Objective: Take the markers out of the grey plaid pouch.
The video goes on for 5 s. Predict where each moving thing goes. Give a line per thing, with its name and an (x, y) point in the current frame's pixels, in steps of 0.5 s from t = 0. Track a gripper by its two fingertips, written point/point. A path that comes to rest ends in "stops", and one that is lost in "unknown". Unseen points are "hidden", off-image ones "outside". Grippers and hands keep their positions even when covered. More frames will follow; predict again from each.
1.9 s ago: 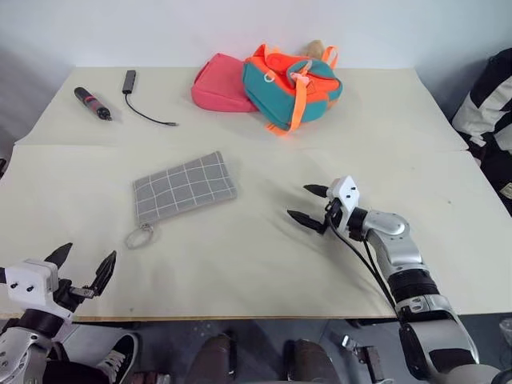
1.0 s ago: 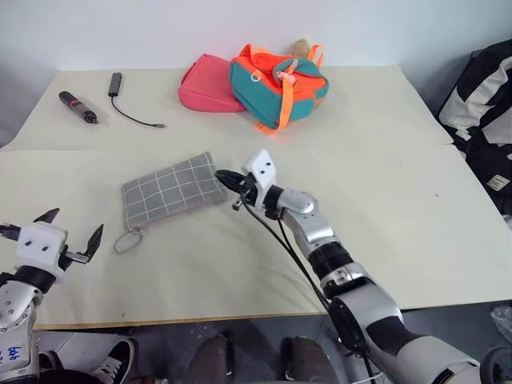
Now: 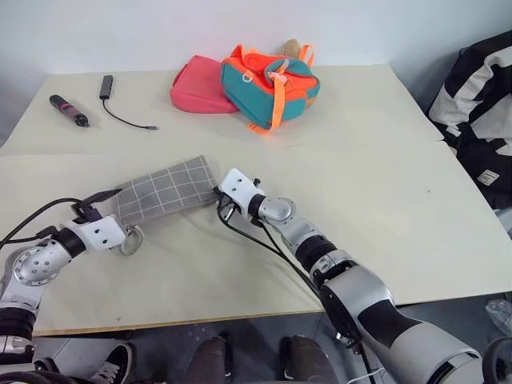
grey plaid pouch: (166, 192) (169, 188) (195, 192) (209, 197) (218, 194) (215, 201) (216, 202) (218, 204) (220, 205) (223, 205) (233, 200)
left gripper: (122, 189)/(132, 226) (138, 207)/(137, 218) (160, 207)/(158, 213) (174, 208)/(175, 215) (174, 203)/(181, 222) (178, 202)/(190, 218) (185, 208)/(190, 214) (183, 212)/(188, 218) (182, 217)/(186, 222) (184, 218)/(187, 224) (199, 213)/(198, 220)
right gripper: (214, 187)/(213, 190) (224, 178)/(217, 189) (233, 181)/(230, 205) (235, 190)/(237, 208) (242, 187)/(246, 194) (244, 190)/(246, 197) (244, 190)/(246, 198) (246, 192)/(247, 199) (247, 193)/(249, 201) (249, 196)/(251, 204) (256, 204)/(253, 219)

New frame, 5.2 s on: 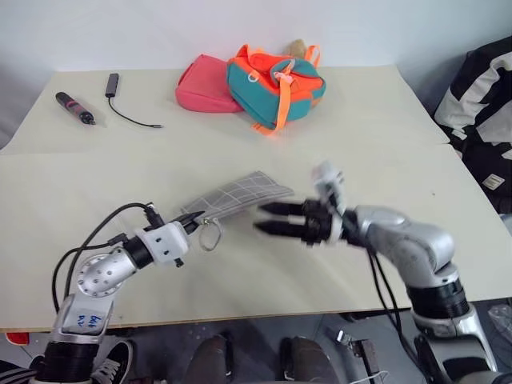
grey plaid pouch: (238, 198) (246, 198) (247, 201) (239, 206) (235, 207) (239, 200) (247, 201) (258, 207) (268, 208) stops
left gripper: (205, 211)/(202, 218) (216, 215)/(214, 222) (218, 219)/(215, 226) (204, 222)/(202, 229) (193, 220)/(192, 227) (194, 209)/(199, 213) (204, 210)/(208, 214) (216, 217)/(220, 222) (227, 221)/(230, 227) (232, 218)/(235, 224) (236, 223)/(239, 228)
right gripper: (258, 207)/(254, 225) (237, 236)/(229, 248) (235, 238)/(234, 242) (279, 223)/(277, 226) (313, 197)/(311, 202) (302, 156)/(299, 167) (262, 192)/(262, 197) (242, 205)/(242, 210) (244, 212)/(246, 218) (246, 211)/(248, 218) (246, 214)/(250, 223)

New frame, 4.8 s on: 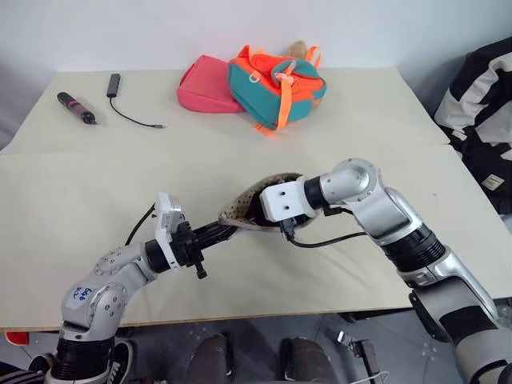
left gripper: (236, 222)/(239, 226) (236, 226)/(239, 230) (236, 219)/(239, 225) (231, 212)/(234, 218) (234, 211)/(238, 217) (242, 212)/(246, 218) (243, 208)/(247, 214) (244, 203)/(248, 209) (241, 204)/(245, 210) (239, 204)/(243, 209) (236, 208)/(240, 214)
right gripper: (246, 213)/(250, 221) (247, 216)/(251, 226) (250, 207)/(250, 215) (249, 204)/(250, 212) (253, 203)/(254, 212) (258, 204)/(257, 215) (258, 204)/(257, 218) (259, 204)/(258, 222) (258, 206)/(257, 223) (258, 206)/(257, 223) (254, 208)/(253, 224)

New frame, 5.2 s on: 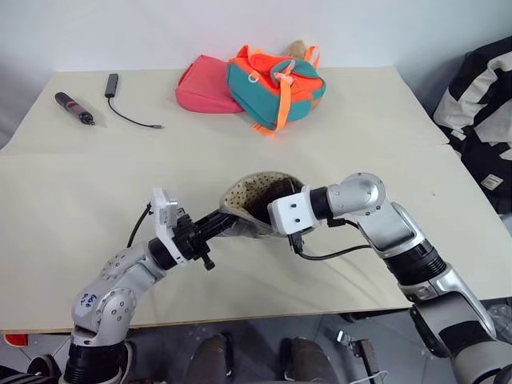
grey plaid pouch: (266, 206) (266, 208) (264, 208) (264, 208) (263, 208) (259, 212) (255, 208) (216, 181) (222, 183) (234, 192) (244, 199)
black marker with red cap: hidden hidden (264, 213) (263, 212) (262, 210) (257, 201) (265, 172) (341, 188) (330, 190) (327, 193) (325, 200)
left gripper: (235, 211)/(239, 217) (230, 218)/(234, 224) (227, 218)/(231, 223) (226, 216)/(230, 221) (224, 217)/(228, 222) (222, 226)/(227, 229) (212, 226)/(216, 228) (187, 205)/(191, 207) (191, 205)/(195, 207) (202, 212)/(205, 215) (214, 218)/(217, 223)
right gripper: (251, 210)/(251, 225) (246, 211)/(246, 219) (246, 210)/(246, 217) (246, 208)/(247, 216) (246, 205)/(247, 213) (250, 196)/(249, 205) (268, 166)/(264, 181) (340, 184)/(337, 193) (330, 182)/(319, 203) (293, 185)/(288, 202) (255, 200)/(255, 211)

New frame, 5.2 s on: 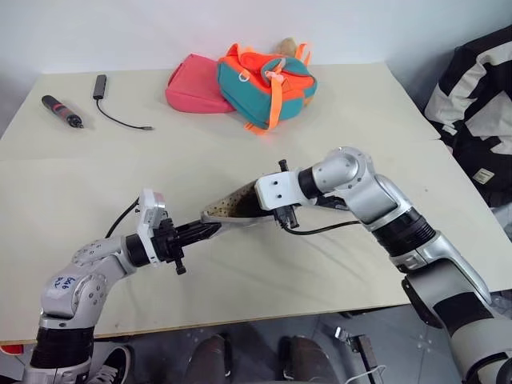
grey plaid pouch: (249, 202) (250, 202) (251, 213) (250, 232) (252, 226) (255, 224) (257, 225) (257, 224) (253, 216) (224, 187) (196, 175)
green highlighter: hidden hidden hidden hidden hidden hidden hidden hidden (247, 206) (248, 183) (283, 199)
left gripper: (218, 221)/(222, 226) (224, 222)/(227, 227) (223, 229)/(226, 233) (215, 237)/(218, 241) (217, 232)/(220, 236) (218, 230)/(222, 234) (220, 231)/(223, 236) (221, 232)/(225, 236) (220, 227)/(224, 230) (191, 203)/(195, 205) (172, 195)/(174, 201)
right gripper: (239, 206)/(242, 215) (241, 208)/(246, 219) (250, 213)/(256, 225) (251, 228)/(258, 241) (244, 227)/(250, 240) (240, 228)/(246, 239) (241, 229)/(245, 237) (242, 228)/(245, 236) (247, 208)/(247, 221) (248, 171)/(244, 191) (278, 188)/(276, 206)

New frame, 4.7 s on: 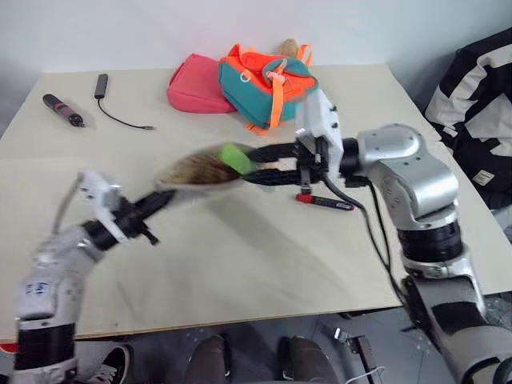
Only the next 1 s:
grey plaid pouch: (207, 170) (189, 178) (193, 181)
green highlighter: (248, 167) (306, 220) (304, 227)
left gripper: (172, 189)/(177, 192) (171, 198)/(172, 207) (161, 208)/(184, 233)
right gripper: (247, 154)/(242, 177) (298, 211)/(298, 225) (308, 178)/(295, 207)

